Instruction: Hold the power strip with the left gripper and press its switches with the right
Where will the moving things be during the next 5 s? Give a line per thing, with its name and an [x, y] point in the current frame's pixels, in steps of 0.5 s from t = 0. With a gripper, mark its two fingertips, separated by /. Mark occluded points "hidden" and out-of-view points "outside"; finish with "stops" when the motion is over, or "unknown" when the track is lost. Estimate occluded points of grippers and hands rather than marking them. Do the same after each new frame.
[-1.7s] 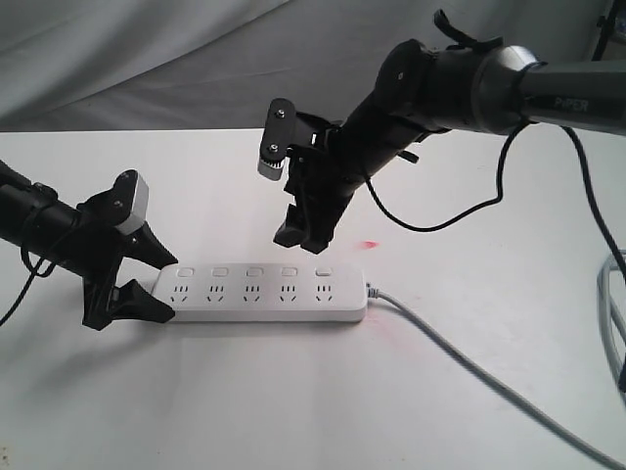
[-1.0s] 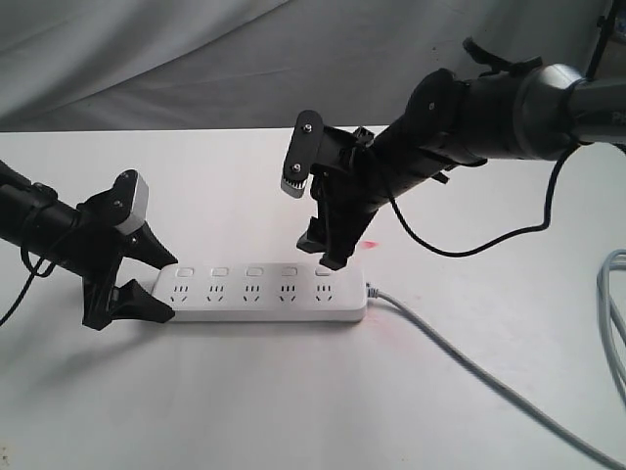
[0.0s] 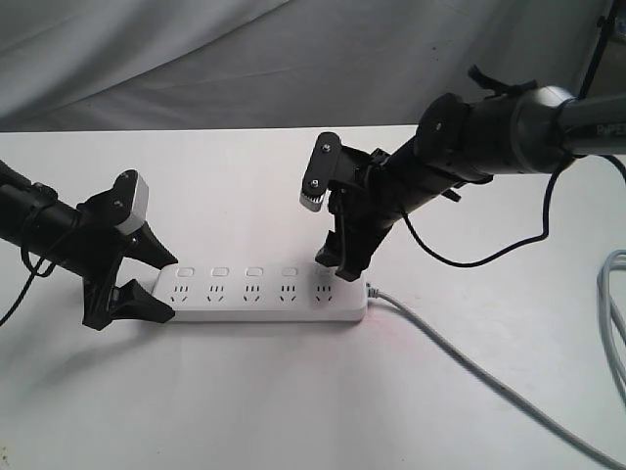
right gripper: [324, 265]/[317, 260] [322, 269]/[314, 264] [322, 271]/[314, 265] [320, 258]/[313, 252] [317, 239]/[309, 233] outside outside outside outside outside outside

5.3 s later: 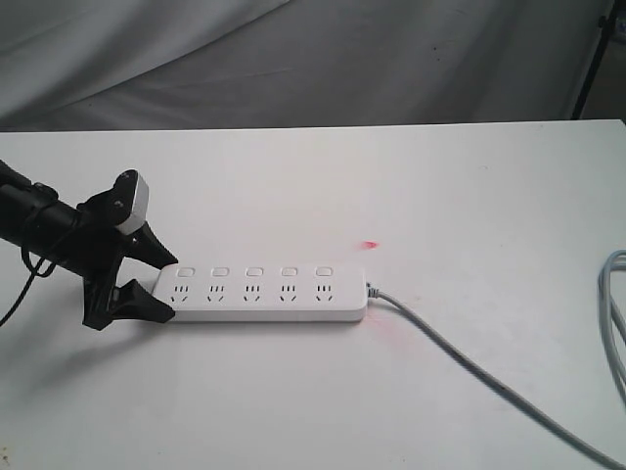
left gripper: [173, 314]/[176, 262] [173, 314]/[176, 262] [173, 314]/[176, 262] [173, 314]/[176, 262] [173, 314]/[176, 262] [173, 314]/[176, 262] [176, 314]/[178, 261] [184, 299]/[185, 242] [172, 223]/[170, 186] [149, 157]/[150, 147] [145, 151]/[146, 141]

